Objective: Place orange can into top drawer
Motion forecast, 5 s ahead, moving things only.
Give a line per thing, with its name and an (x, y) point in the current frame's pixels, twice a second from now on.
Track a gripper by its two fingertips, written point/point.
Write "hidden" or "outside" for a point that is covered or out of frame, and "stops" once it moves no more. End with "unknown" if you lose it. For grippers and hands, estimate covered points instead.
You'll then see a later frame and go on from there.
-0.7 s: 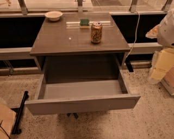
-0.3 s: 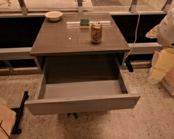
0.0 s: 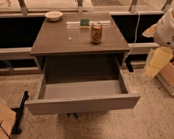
orange can: (97, 33) (97, 33) (97, 33) (97, 33) (97, 33) (97, 33) (97, 33) (97, 33) (97, 32) (100, 30) (100, 35)
robot gripper: (145, 77)/(143, 34) (126, 67)/(132, 29) (116, 58)/(126, 25) (111, 50)/(122, 22) (104, 46)/(117, 23) (96, 43)/(111, 24) (91, 37)/(105, 24) (88, 36)/(100, 24) (90, 34)/(98, 25) (93, 31)/(99, 25) (93, 35)/(100, 29)

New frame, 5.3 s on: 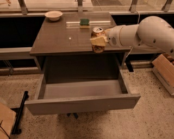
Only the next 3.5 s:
orange can: (98, 40) (94, 50) (89, 59) (89, 66) (89, 73) (90, 78) (91, 80) (92, 81)
robot gripper: (91, 40)/(98, 33) (86, 50)/(94, 42) (81, 60)/(89, 52) (82, 67)/(89, 59) (83, 75)/(90, 67) (83, 80)/(90, 71) (83, 82)/(92, 71) (83, 84)/(94, 71)

